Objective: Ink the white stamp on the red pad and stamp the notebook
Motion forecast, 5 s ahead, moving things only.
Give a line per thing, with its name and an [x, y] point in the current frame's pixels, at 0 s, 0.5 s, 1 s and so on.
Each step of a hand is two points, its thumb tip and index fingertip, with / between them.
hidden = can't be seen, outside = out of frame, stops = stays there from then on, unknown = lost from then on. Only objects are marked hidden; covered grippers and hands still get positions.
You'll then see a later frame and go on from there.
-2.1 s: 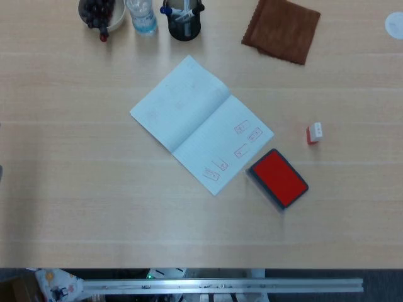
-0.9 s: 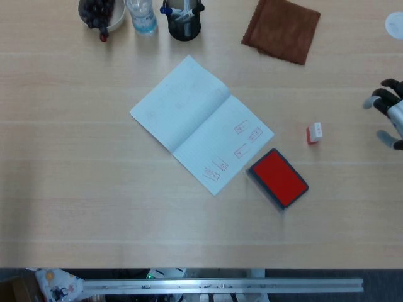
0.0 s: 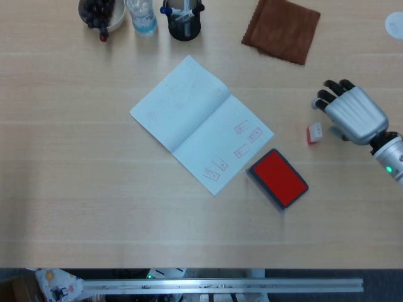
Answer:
white stamp with red base: [314, 133] [314, 133] [315, 134] [321, 138] [322, 138] [322, 138] [322, 138] [321, 136] [311, 143] [295, 156] [280, 169]
right robot hand: [331, 129]/[314, 106] [322, 135]/[306, 117] [322, 138]/[307, 122] [326, 140]/[315, 126] [329, 140]/[319, 125] [328, 140]/[319, 127] [327, 139]/[318, 128] [326, 137]/[318, 126] [316, 144]/[307, 133] [300, 156]/[289, 148] [285, 169]/[271, 162]

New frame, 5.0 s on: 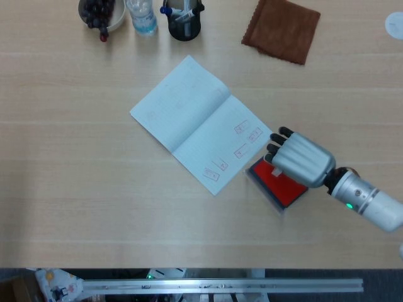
white stamp with red base: [280, 169] [273, 172] [274, 172] [274, 165] [255, 147] [235, 140] [228, 141] [227, 143] [227, 141] [235, 131] [263, 121]
right robot hand: [285, 169]/[271, 162] [278, 171]/[264, 164] [279, 171]/[265, 165] [279, 164]/[266, 157] [260, 147]/[247, 139] [240, 139]/[226, 132] [233, 139]/[219, 133] [232, 141]/[217, 134] [232, 140]/[217, 133] [240, 130]/[226, 123] [268, 121]/[256, 111]

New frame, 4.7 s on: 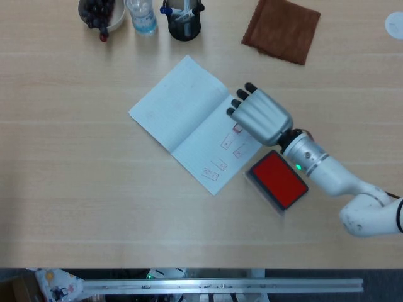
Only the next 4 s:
white stamp with red base: [241, 125] [277, 118] [293, 120] stops
right robot hand: [246, 124]/[232, 116] [283, 119]/[271, 108] [298, 120]/[286, 109] [297, 123]/[286, 113] [298, 124]/[286, 113] [301, 124]/[288, 110] [329, 112]/[316, 93] outside outside

